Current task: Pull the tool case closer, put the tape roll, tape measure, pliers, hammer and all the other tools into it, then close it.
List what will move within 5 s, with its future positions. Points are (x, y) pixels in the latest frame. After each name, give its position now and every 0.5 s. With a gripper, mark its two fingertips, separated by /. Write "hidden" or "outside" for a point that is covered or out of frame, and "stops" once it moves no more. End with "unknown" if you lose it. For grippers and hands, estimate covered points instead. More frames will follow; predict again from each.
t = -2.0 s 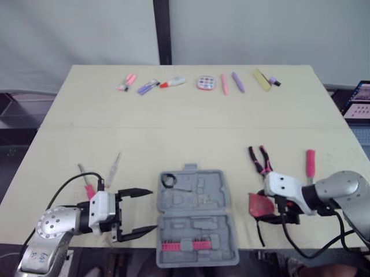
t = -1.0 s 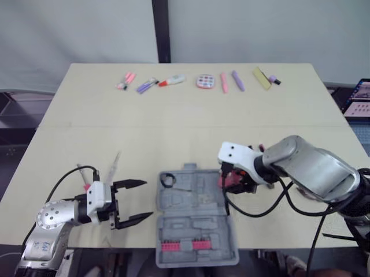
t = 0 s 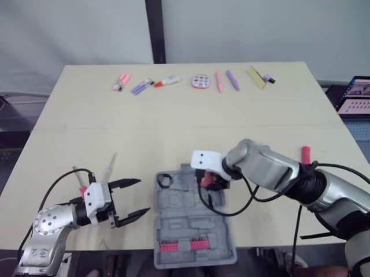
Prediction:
left gripper: (142, 180)/(150, 208) (142, 180)/(151, 208) (142, 181)/(151, 208) (143, 182)/(153, 210) (142, 183)/(152, 211) (141, 183)/(150, 211) (140, 184)/(149, 212) (139, 184)/(149, 213) (138, 184)/(148, 212) (137, 187)/(146, 216) (129, 206)/(139, 234)
right gripper: (206, 170)/(205, 188) (206, 171)/(205, 190) (206, 168)/(206, 192) (209, 169)/(207, 188) (211, 166)/(209, 179) (210, 169)/(208, 181) (209, 173)/(208, 182) (208, 175)/(207, 182) (208, 176)/(207, 182) (214, 183)/(213, 190) (240, 212)/(237, 224)

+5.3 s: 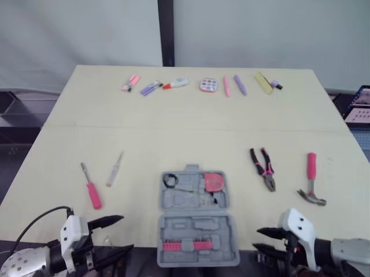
pink and black pliers: (262, 167) (262, 167) (262, 167) (262, 167) (262, 167) (262, 167) (261, 166) (242, 166) (219, 177) (196, 194) (186, 197)
left gripper: (124, 217)/(134, 245) (138, 197)/(146, 228) (149, 177)/(157, 208) (152, 174)/(161, 203) (153, 174)/(162, 204) (153, 175)/(162, 204) (153, 175)/(162, 204) (143, 176)/(152, 205) (131, 182)/(138, 212) (121, 194)/(126, 226) (122, 202)/(125, 235)
right gripper: (256, 230)/(252, 245) (269, 213)/(254, 227) (281, 185)/(257, 193) (276, 175)/(256, 181) (272, 174)/(257, 179) (269, 175)/(260, 178) (268, 174)/(261, 177) (252, 172)/(248, 177) (232, 179)/(230, 185) (210, 192)/(209, 197) (200, 194)/(199, 199)

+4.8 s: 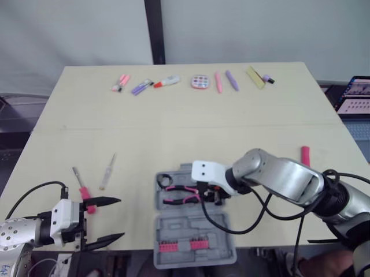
left gripper: (121, 200)/(125, 233) (124, 203)/(127, 236) (133, 198)/(136, 232) (134, 196)/(138, 229) (134, 194)/(140, 226) (135, 192)/(142, 222) (133, 191)/(140, 221) (133, 192)/(140, 222) (133, 192)/(140, 223) (136, 189)/(143, 219) (140, 182)/(147, 211)
right gripper: (202, 193)/(201, 199) (197, 195)/(197, 200) (196, 196)/(195, 201) (195, 195)/(194, 200) (189, 194)/(189, 199) (184, 193)/(184, 197) (183, 197)/(183, 201) (183, 200)/(183, 204) (183, 201)/(183, 204) (184, 201)/(184, 205) (186, 198)/(186, 201)

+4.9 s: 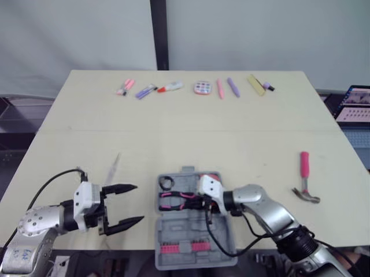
pink tape measure: (212, 182) (212, 182) (212, 182) (212, 182) (212, 182) (213, 181) (214, 181) (214, 175) (215, 171) (215, 167) (213, 165)
pink and black pliers: (184, 200) (185, 200) (186, 200) (186, 200) (186, 200) (187, 199) (188, 198) (189, 192) (190, 187) (188, 181) (187, 178)
grey tool case: (195, 218) (195, 218) (195, 218) (195, 218) (195, 218) (196, 218) (196, 217) (198, 211) (198, 205) (194, 199) (193, 196)
black tape roll: (167, 181) (167, 181) (167, 181) (167, 181) (167, 181) (169, 180) (170, 179) (171, 175) (173, 170) (173, 163) (172, 162)
left gripper: (138, 187)/(145, 216) (138, 191)/(145, 219) (131, 208)/(139, 236) (134, 220)/(134, 222) (150, 215)/(150, 218) (157, 212)/(157, 215) (164, 209)/(164, 212) (168, 205)/(168, 207) (169, 199)/(169, 200) (167, 189)/(167, 192) (166, 188)/(166, 190)
right gripper: (184, 202)/(184, 205) (219, 211)/(219, 214) (267, 236)/(267, 238) (260, 223)/(260, 225) (242, 212)/(242, 215) (234, 211)/(234, 213) (226, 209)/(226, 212) (225, 202)/(225, 204) (225, 197)/(225, 200) (223, 193)/(223, 196) (221, 191)/(221, 193)

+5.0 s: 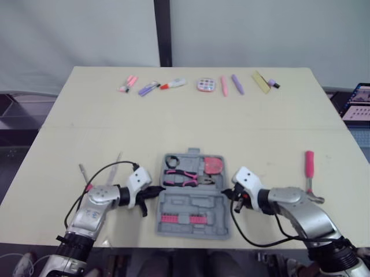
left gripper: (166, 188)/(166, 190) (165, 186)/(165, 188) (165, 185)/(165, 188) (163, 185)/(163, 188) (154, 186)/(154, 189) (138, 192)/(139, 194) (129, 215)/(130, 217) (129, 216)/(129, 219) (132, 208)/(136, 216) (117, 200)/(130, 208) (99, 191)/(122, 197)
right gripper: (221, 191)/(221, 193) (220, 188)/(220, 189) (219, 187)/(219, 189) (221, 187)/(221, 190) (231, 194)/(231, 197) (252, 214)/(252, 216) (262, 240)/(262, 242) (262, 243)/(262, 245) (261, 235)/(259, 246) (259, 215)/(254, 237) (256, 195)/(249, 228)

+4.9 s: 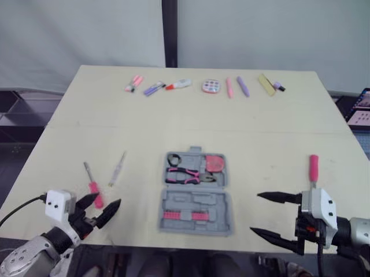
clear tester screwdriver: (116, 170) (116, 170) (116, 170) (116, 170) (116, 170) (116, 170) (116, 170) (117, 167) (119, 163) (122, 158) (140, 163)
left gripper: (99, 193)/(121, 199) (99, 177)/(123, 185) (98, 160)/(123, 166) (100, 156)/(125, 159) (104, 167)/(126, 170) (107, 170)/(127, 172) (108, 171)/(127, 173) (110, 169)/(127, 171) (115, 164)/(125, 166) (120, 159)/(124, 161) (139, 164)/(140, 166)
right gripper: (257, 195)/(250, 228) (251, 195)/(245, 229) (248, 195)/(241, 229) (247, 193)/(240, 225) (249, 192)/(241, 224) (252, 193)/(243, 224) (253, 194)/(244, 224) (254, 193)/(244, 224) (255, 193)/(246, 223) (256, 192)/(247, 222) (260, 192)/(250, 222)

